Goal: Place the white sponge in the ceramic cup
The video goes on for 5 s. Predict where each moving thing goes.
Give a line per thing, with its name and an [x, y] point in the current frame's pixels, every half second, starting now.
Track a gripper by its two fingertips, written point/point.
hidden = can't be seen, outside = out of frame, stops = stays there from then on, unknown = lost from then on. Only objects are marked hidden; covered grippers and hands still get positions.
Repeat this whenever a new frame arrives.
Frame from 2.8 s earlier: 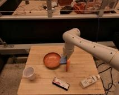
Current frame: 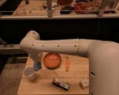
blue sponge: [37, 66] [35, 67] [33, 69] [31, 70] [31, 70] [30, 70] [30, 70] [29, 70] stops
robot's right gripper: [40, 62]/[39, 62] [38, 63]/[37, 63] [36, 64]/[34, 64] [34, 66]/[33, 66] [33, 66]/[32, 66] [32, 66]/[31, 66] [32, 66]/[31, 66] [32, 66]/[30, 66] [32, 65]/[29, 66] stops

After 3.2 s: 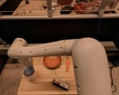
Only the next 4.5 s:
robot's right gripper: [32, 66]/[30, 66] [32, 66]/[30, 66] [33, 65]/[28, 66] [32, 66]/[29, 66] [32, 66]/[28, 66] [33, 66]/[27, 67] [33, 66]/[27, 67] [34, 66]/[27, 67] [35, 66]/[26, 67] [34, 66]/[27, 67]

